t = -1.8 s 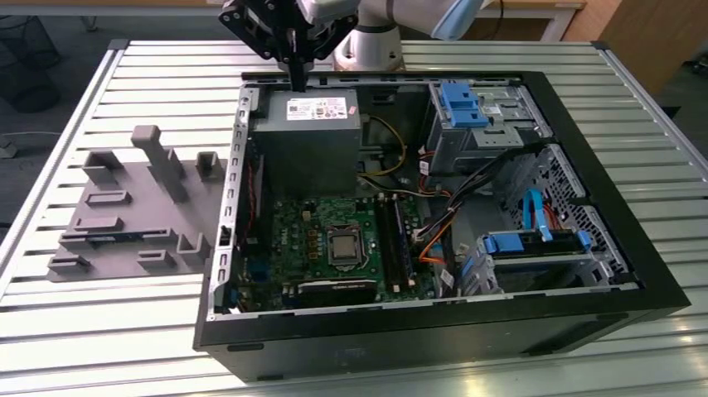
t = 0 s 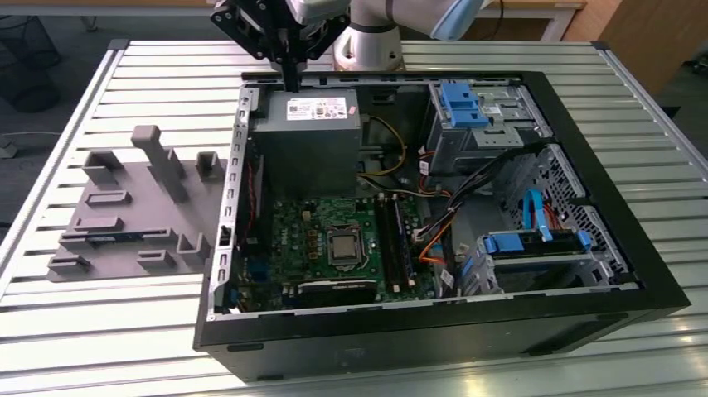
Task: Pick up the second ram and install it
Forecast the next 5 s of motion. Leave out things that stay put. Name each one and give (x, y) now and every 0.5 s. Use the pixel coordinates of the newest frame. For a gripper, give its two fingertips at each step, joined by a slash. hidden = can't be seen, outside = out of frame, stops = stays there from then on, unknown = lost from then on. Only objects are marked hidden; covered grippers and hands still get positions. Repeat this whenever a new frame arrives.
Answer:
gripper: (295, 101)/(294, 101) (294, 101)/(293, 101) (292, 101)/(291, 101) (289, 101)/(289, 101) (287, 101)/(287, 101) (285, 101)/(284, 101) (283, 101)/(282, 101) (281, 101)/(280, 101) (279, 102)/(278, 102) stops

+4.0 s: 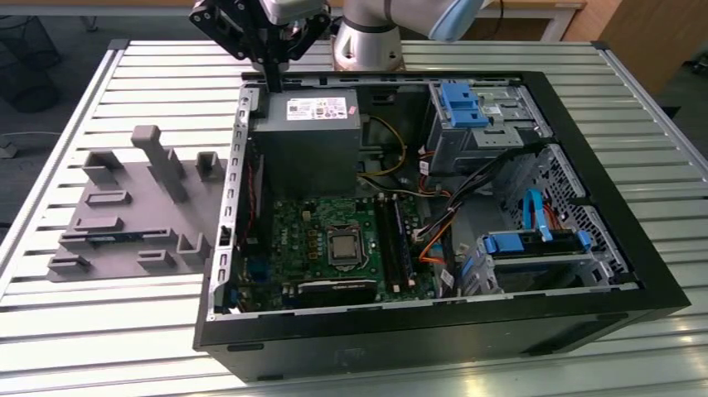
gripper: (279, 102)/(278, 102) (276, 102)/(276, 102) (274, 102)/(274, 102) (273, 102)/(272, 102) (271, 102)/(270, 102) (268, 102)/(268, 102) (264, 102)/(264, 102) (250, 103)/(249, 103) stops

